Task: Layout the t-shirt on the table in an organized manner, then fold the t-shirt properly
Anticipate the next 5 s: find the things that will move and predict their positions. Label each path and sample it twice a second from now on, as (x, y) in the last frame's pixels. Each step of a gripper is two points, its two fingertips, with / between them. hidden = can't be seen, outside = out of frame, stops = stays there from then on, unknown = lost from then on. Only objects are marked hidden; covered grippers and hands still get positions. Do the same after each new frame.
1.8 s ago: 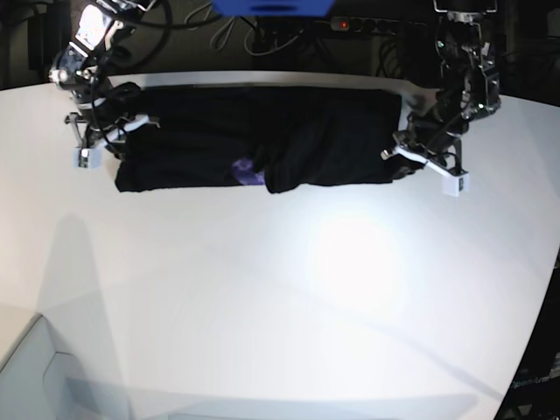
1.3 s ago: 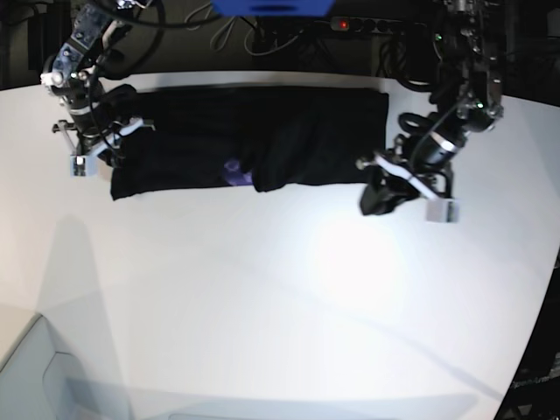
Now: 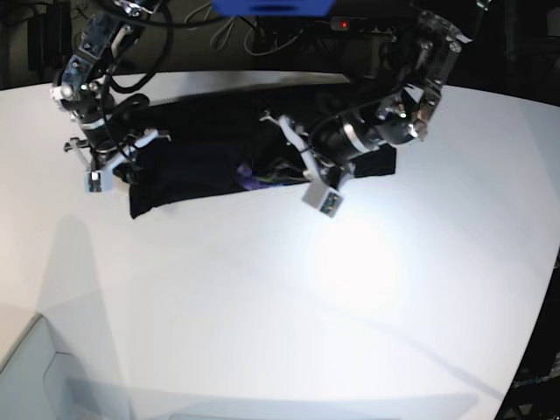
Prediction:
black t-shirt: (258, 144) (267, 144) (277, 144) (312, 144) (329, 148) (326, 147) (322, 143) (321, 140) stops
robot's left gripper: (259, 175)/(258, 174) (397, 139)/(397, 139) (400, 138)/(400, 138) (393, 164)/(393, 164) (393, 163)/(393, 163) (428, 149)/(427, 149) (463, 141)/(463, 141) (463, 149)/(460, 150) (432, 136)/(409, 144) (399, 136)/(379, 146) (399, 125)/(376, 134)
robot's right gripper: (138, 182)/(134, 182) (150, 201)/(146, 202) (180, 192)/(175, 193) (272, 181)/(268, 184) (387, 148)/(385, 152) (383, 146)/(381, 150) (387, 136)/(375, 155) (355, 173)/(331, 198) (318, 181)/(291, 203) (311, 175)/(285, 197) (309, 176)/(283, 198)

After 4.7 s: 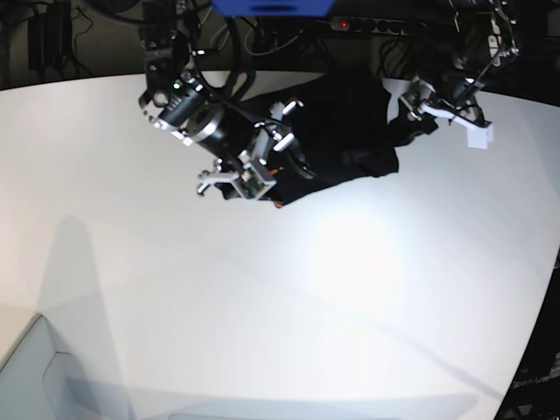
black t-shirt: (321, 138) (319, 136) (318, 139) (319, 148) (312, 156) (294, 164) (269, 175) (248, 185) (238, 188) (227, 190) (228, 191)
robot's left gripper: (413, 134)/(393, 145) (396, 133)/(373, 142) (386, 139)/(367, 150) (374, 157)/(372, 159) (362, 169)/(359, 171) (362, 174)/(359, 176) (342, 220)/(338, 219) (258, 249)/(255, 245) (246, 248)/(244, 243) (222, 251)/(220, 245) (222, 276)/(209, 244)
robot's right gripper: (309, 174)/(283, 197) (309, 175)/(283, 198) (310, 175)/(283, 197) (301, 158)/(276, 179) (281, 170)/(265, 182) (275, 179)/(268, 184) (191, 218)/(181, 222) (139, 197)/(130, 199) (135, 177)/(126, 179) (139, 168)/(130, 169) (139, 168)/(129, 170)

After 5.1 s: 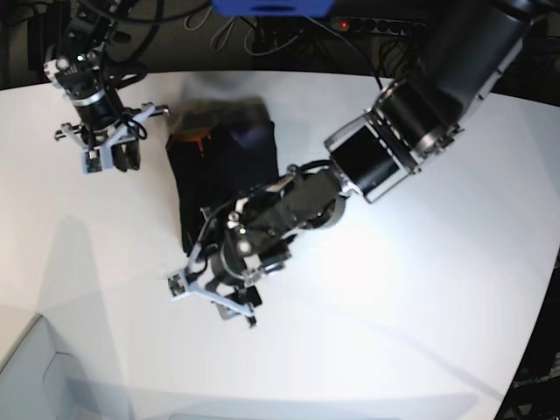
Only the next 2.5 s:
robot's left gripper: (218, 292)/(205, 258) (372, 306)/(353, 296) (452, 182)/(452, 182) (466, 62)/(466, 62) (395, 20)/(395, 20) (388, 34)/(388, 34)
robot's right gripper: (138, 168)/(129, 170) (69, 150)/(61, 149) (54, 73)/(53, 73) (111, 30)/(110, 29) (177, 34)/(176, 34) outside

